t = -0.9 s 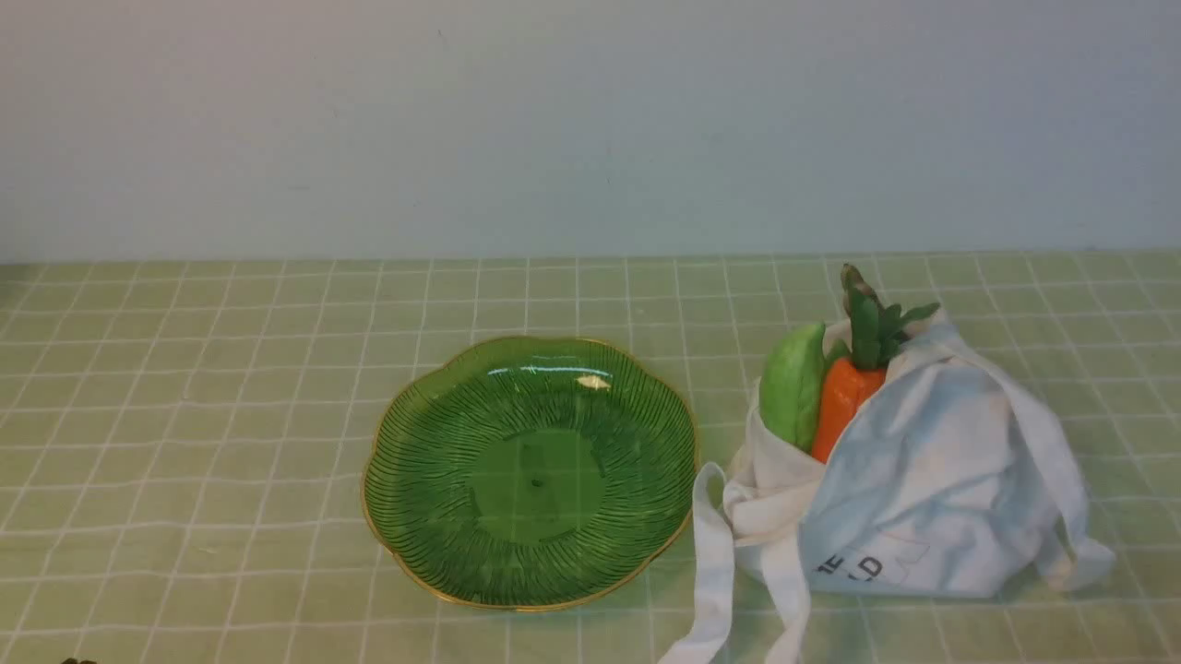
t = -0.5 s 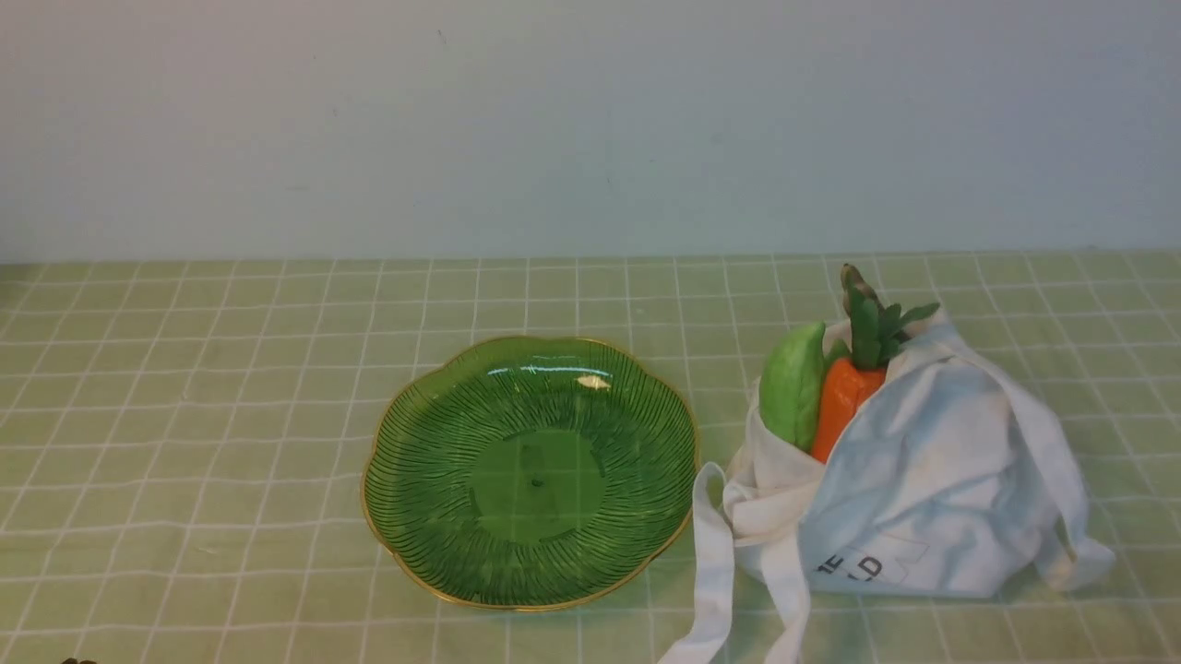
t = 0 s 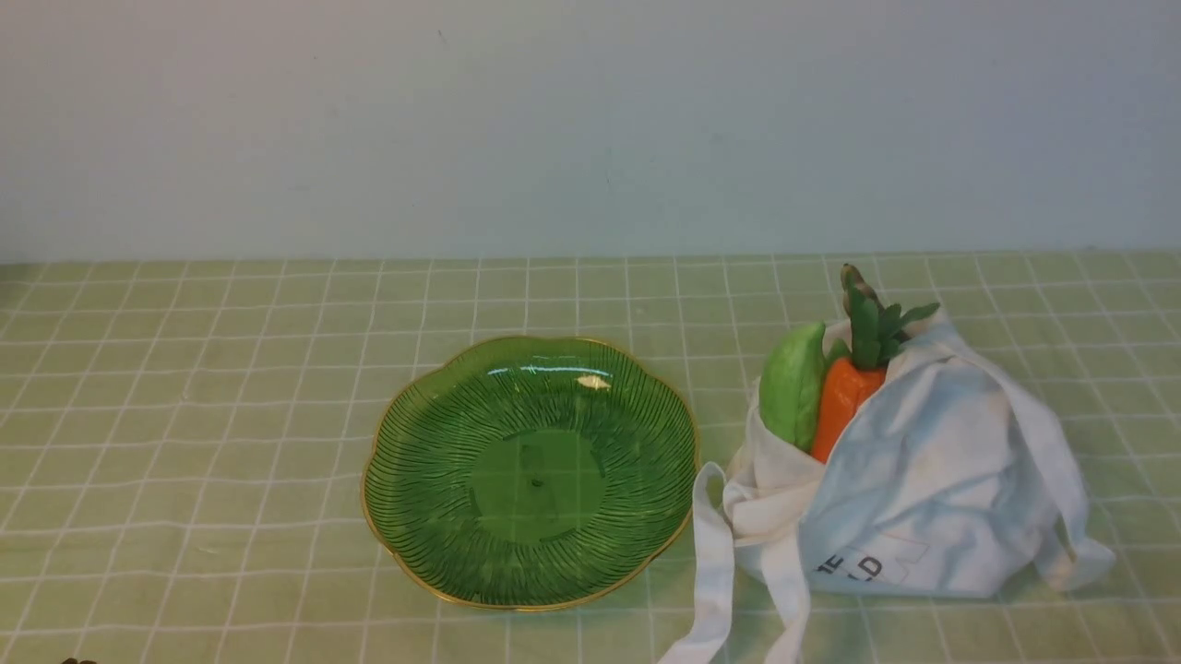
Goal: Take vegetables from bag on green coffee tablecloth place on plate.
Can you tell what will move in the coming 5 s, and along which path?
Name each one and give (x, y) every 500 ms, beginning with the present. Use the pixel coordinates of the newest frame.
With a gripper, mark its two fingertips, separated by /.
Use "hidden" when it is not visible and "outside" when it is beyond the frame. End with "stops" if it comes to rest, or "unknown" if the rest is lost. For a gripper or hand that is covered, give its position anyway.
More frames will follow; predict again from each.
purple eggplant: (882, 391) (882, 391) (882, 391) (882, 391) (882, 391) (882, 391) (847, 374) (761, 330) (674, 287) (575, 331) (482, 459)
white cloth bag: (910, 472) (910, 472) (910, 472) (910, 472) (910, 472) (910, 472) (917, 471) (934, 469) (950, 466) stops
light green gourd: (794, 398) (794, 398) (794, 398) (794, 398) (794, 398) (794, 398) (802, 397) (823, 392) (845, 388) (856, 386) (856, 386)
orange carrot with leaves: (849, 402) (849, 402) (849, 402) (849, 402) (849, 402) (849, 402) (856, 400) (874, 394) (891, 389) (901, 386) (901, 386)
robot's right gripper: outside outside outside outside (1012, 129)/(1018, 129) (842, 258)/(901, 247) (838, 295)/(863, 290) (889, 176)/(916, 170) (765, 4)/(789, 11) (472, 236)/(497, 231) (444, 352)/(503, 337)

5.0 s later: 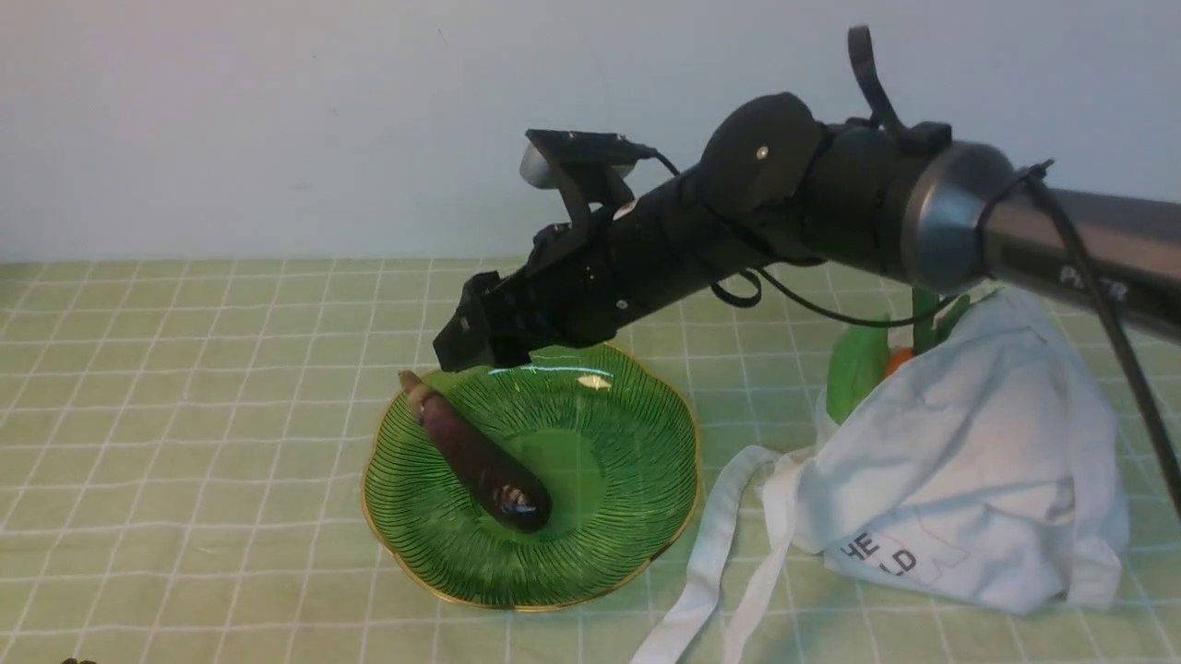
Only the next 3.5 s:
purple eggplant: (482, 459) (507, 467) stops
robot's right gripper: (444, 352)/(503, 337) outside outside outside outside outside stops

